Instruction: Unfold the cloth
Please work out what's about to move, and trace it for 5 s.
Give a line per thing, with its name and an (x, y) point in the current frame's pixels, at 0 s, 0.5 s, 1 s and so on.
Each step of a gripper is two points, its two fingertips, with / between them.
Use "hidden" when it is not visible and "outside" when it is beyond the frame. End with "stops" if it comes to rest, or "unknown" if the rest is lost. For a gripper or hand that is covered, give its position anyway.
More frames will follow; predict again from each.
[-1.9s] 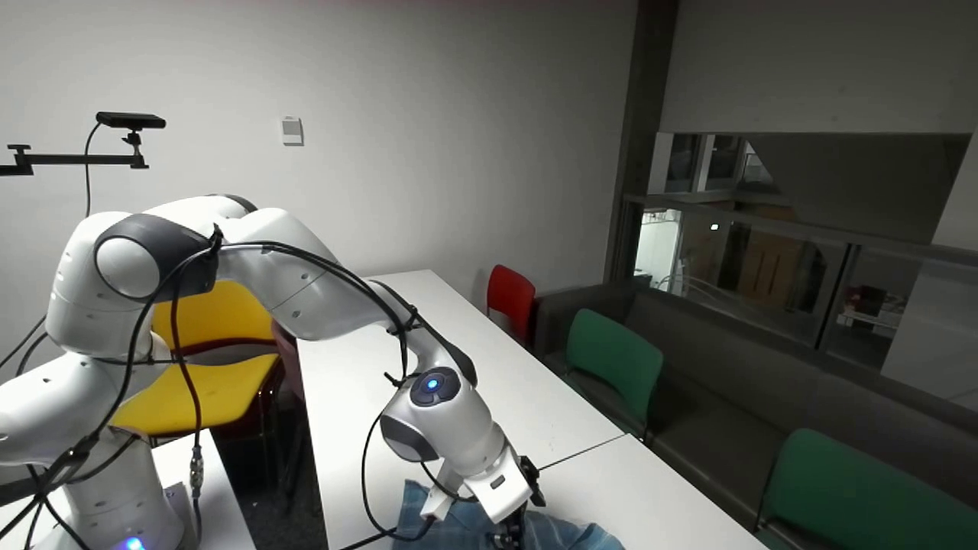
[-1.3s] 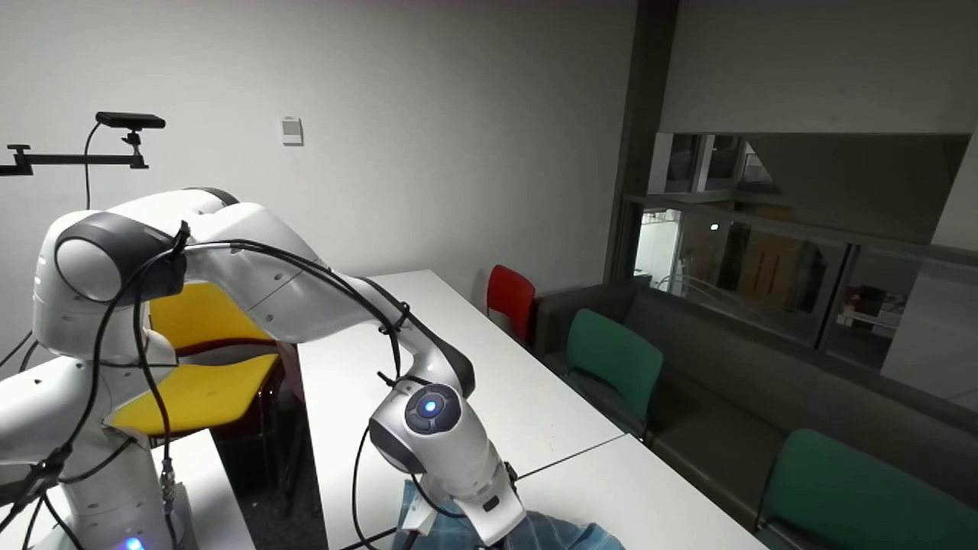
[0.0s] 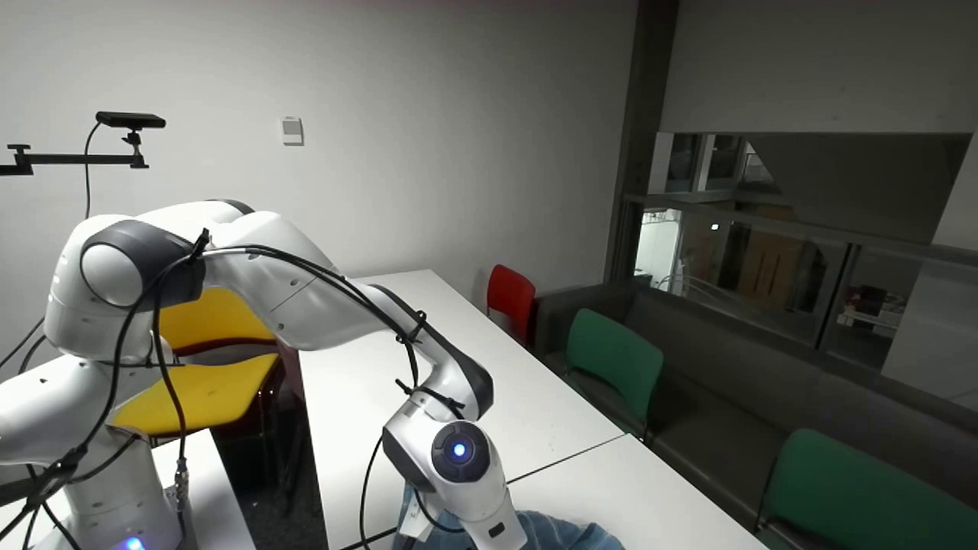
blue checked cloth: (501, 535) (501, 535) (501, 535) (501, 535) (502, 534) (504, 532) (507, 527) (511, 519) (512, 512) (509, 507) (505, 502)
gripper: outside/(495, 503) outside/(506, 513) outside/(510, 527) outside/(512, 545) outside (539, 520)/(539, 518) (545, 486)/(545, 483) (545, 459)/(545, 457) (540, 431)/(540, 429) (534, 422)/(534, 420) (535, 404)/(535, 401)

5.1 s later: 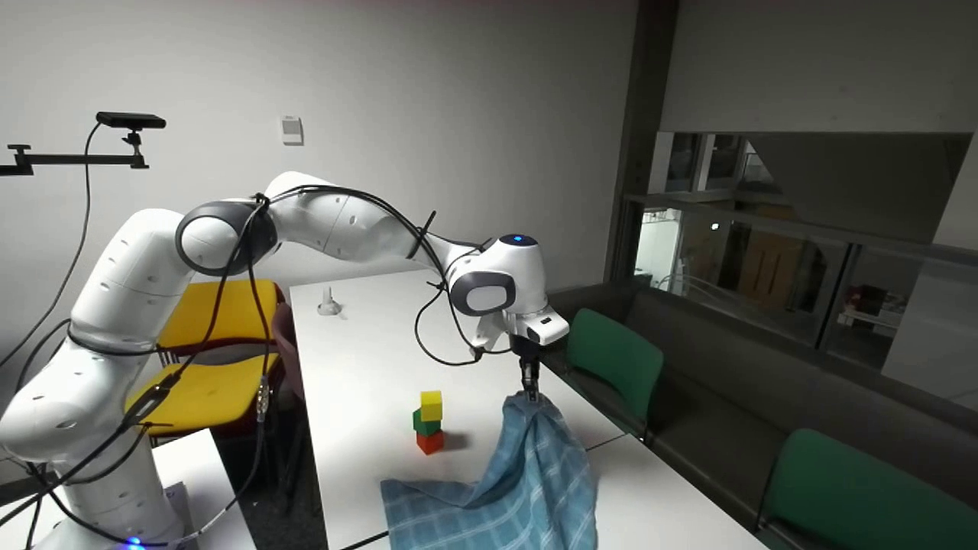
gripper: (534, 402)/(535, 397) (532, 397)/(533, 379) (540, 406)/(540, 384) (557, 462)/(554, 431) (555, 507)/(550, 465) (549, 525)/(542, 480) (562, 528)/(548, 484) (588, 526)/(564, 485) (607, 548)/(577, 508) outside/(580, 513) outside/(579, 516)

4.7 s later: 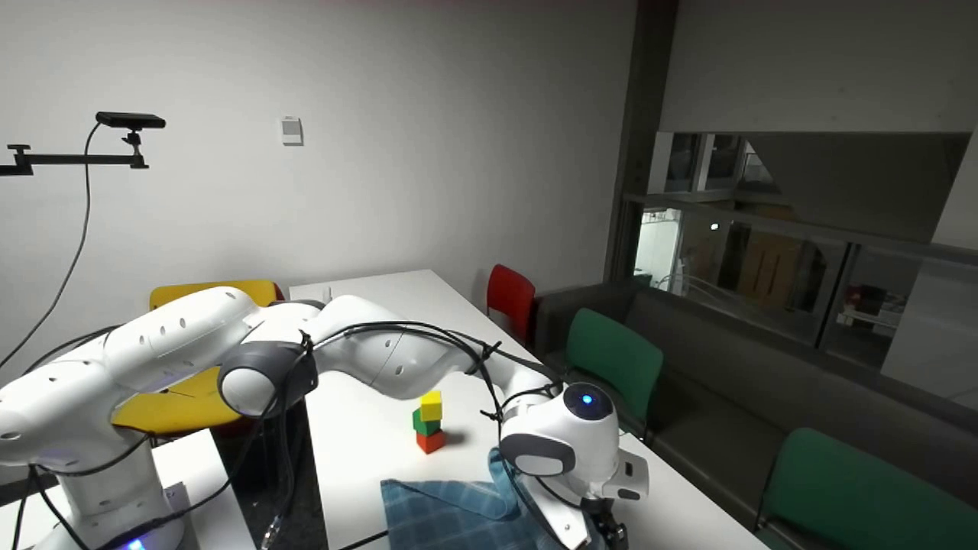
blue checked cloth: (498, 513) (498, 513) (498, 513) (499, 513) (503, 514) (514, 517) (524, 520) (530, 521) (530, 521) (534, 522) (541, 524)
gripper: outside/(579, 513) outside/(579, 520) outside/(577, 524) (595, 548)/(585, 536) (600, 540)/(599, 540) (614, 544)/(613, 543) outside outside outside outside outside

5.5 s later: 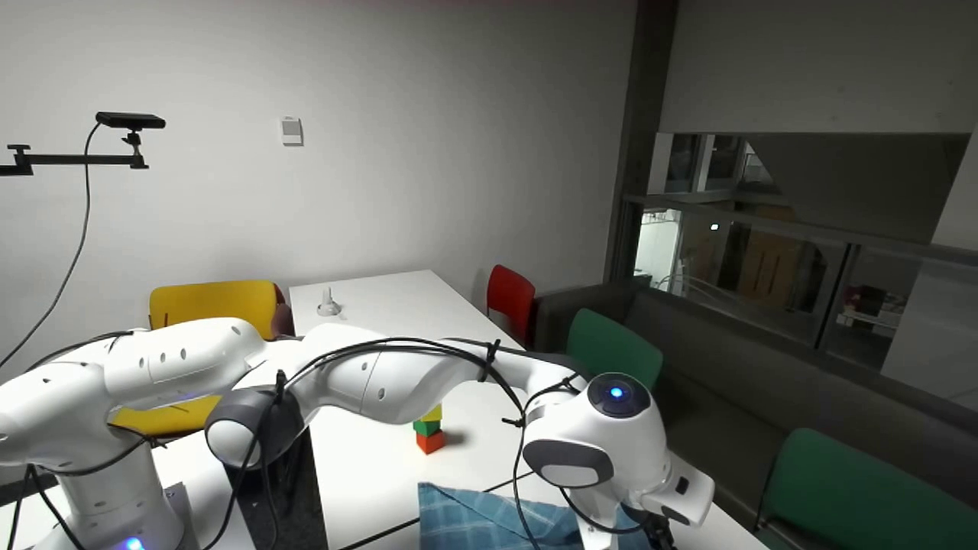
gripper: outside/(650, 525) outside/(640, 521) outside/(643, 533) outside outside/(626, 541) outside/(592, 502) (566, 488)/(552, 446) (558, 476)/(545, 436) (558, 475)/(545, 436) (567, 438)/(546, 407) (577, 419)/(554, 391)

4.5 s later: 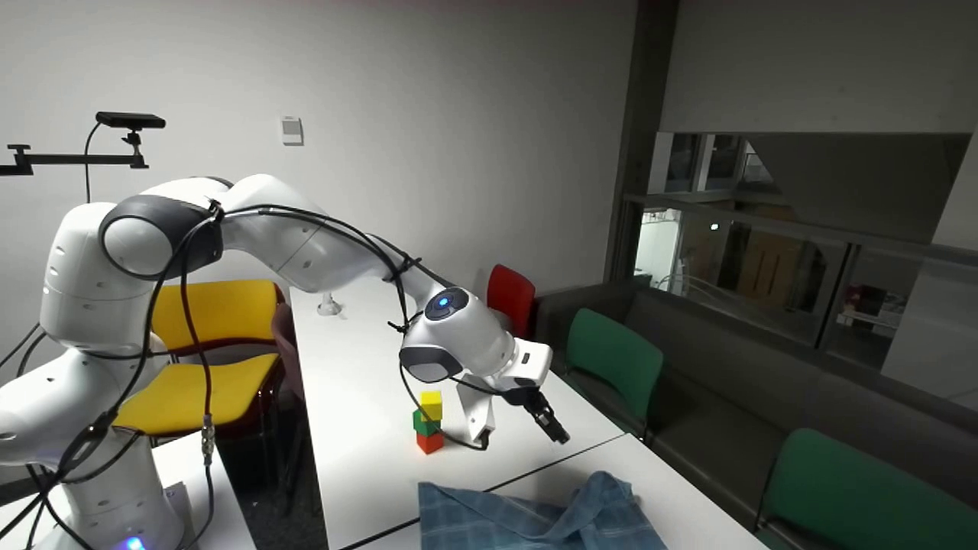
gripper: (566, 441)/(546, 409) (576, 419)/(554, 391) (580, 426)/(559, 395) (586, 433)/(567, 402) (596, 468)/(580, 434) (599, 484)/(587, 455) (600, 466)/(597, 459) (612, 436)/(609, 431) (620, 443)/(606, 420) (617, 458)/(598, 425) (606, 477)/(590, 441)

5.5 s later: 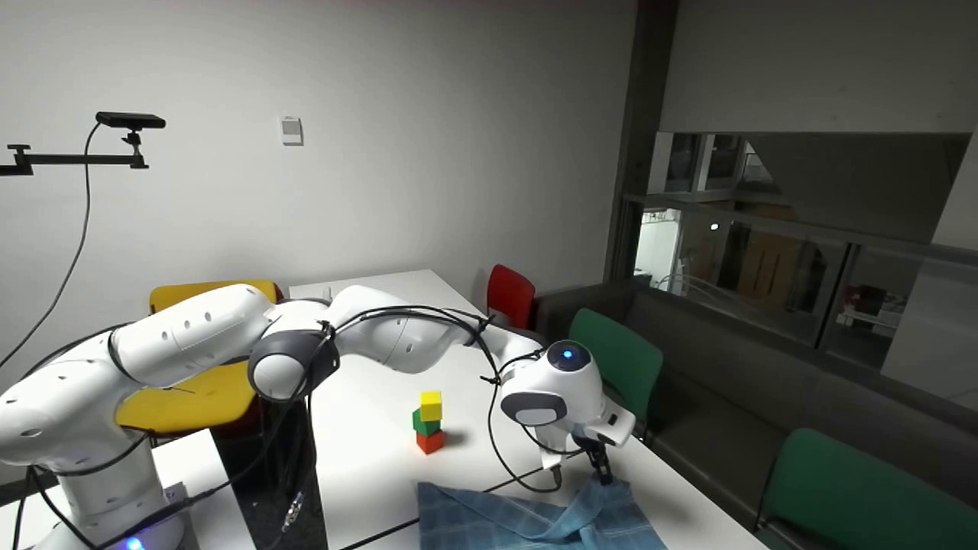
blue checked cloth: (541, 524) (543, 522) (546, 519) (550, 511) stops
gripper: (606, 484)/(594, 451) (603, 470)/(598, 459) (602, 458)/(602, 457) (602, 409)/(602, 408) (604, 403)/(596, 392) (609, 415)/(591, 388) (626, 410)/(606, 378) (626, 421)/(605, 387) (603, 447)/(584, 411) (562, 452)/(546, 414) (527, 470)/(512, 432)

